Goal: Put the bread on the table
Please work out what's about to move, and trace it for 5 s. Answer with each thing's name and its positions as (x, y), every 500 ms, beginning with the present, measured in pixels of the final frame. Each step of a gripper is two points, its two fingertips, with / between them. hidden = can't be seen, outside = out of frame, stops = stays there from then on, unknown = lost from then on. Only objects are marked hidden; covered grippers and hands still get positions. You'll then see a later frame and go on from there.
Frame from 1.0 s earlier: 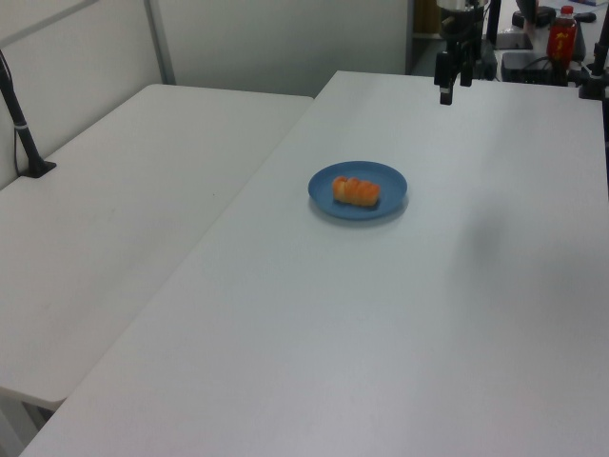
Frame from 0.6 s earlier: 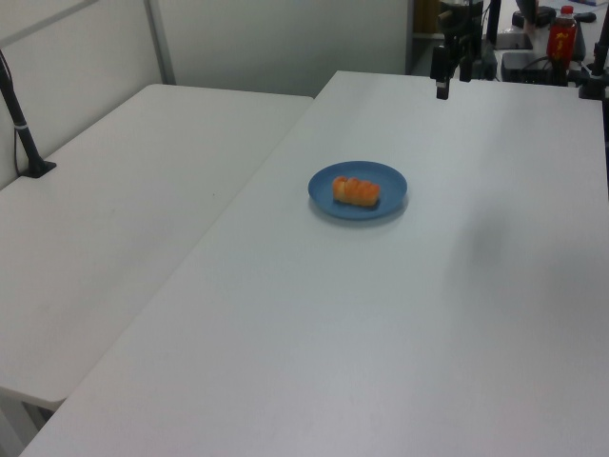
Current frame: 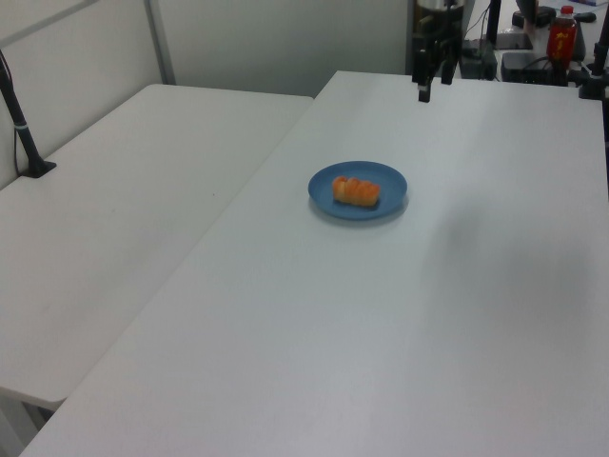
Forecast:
golden bread roll: (356, 191) (356, 191) (356, 191) (355, 191) (350, 181) (363, 139) (395, 175) (437, 279) (445, 341) (442, 366) (442, 371)
gripper: (443, 87)/(422, 104) (394, 128)/(373, 143) (375, 167)/(355, 184) (365, 186)/(351, 200) (353, 188)/(350, 191) (359, 134)/(356, 136) (395, 170)/(393, 172) (449, 291)/(448, 295) (443, 351)/(441, 356) (449, 356)/(441, 377) (455, 344)/(441, 385)

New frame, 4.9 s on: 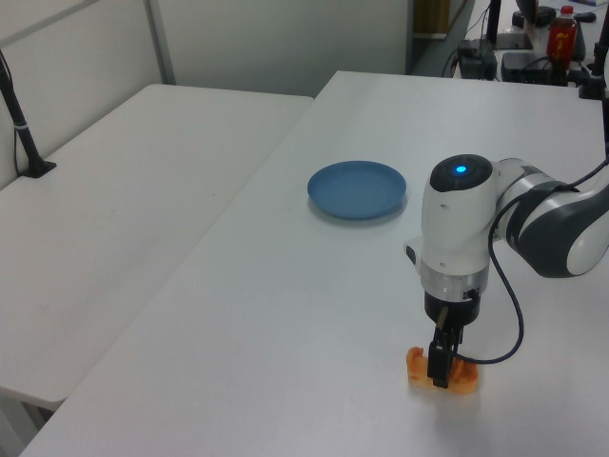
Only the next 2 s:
gripper: (454, 345)/(441, 386) (444, 314)/(428, 354) (421, 216)/(402, 245) (428, 120)/(411, 141) (446, 91)/(430, 109)

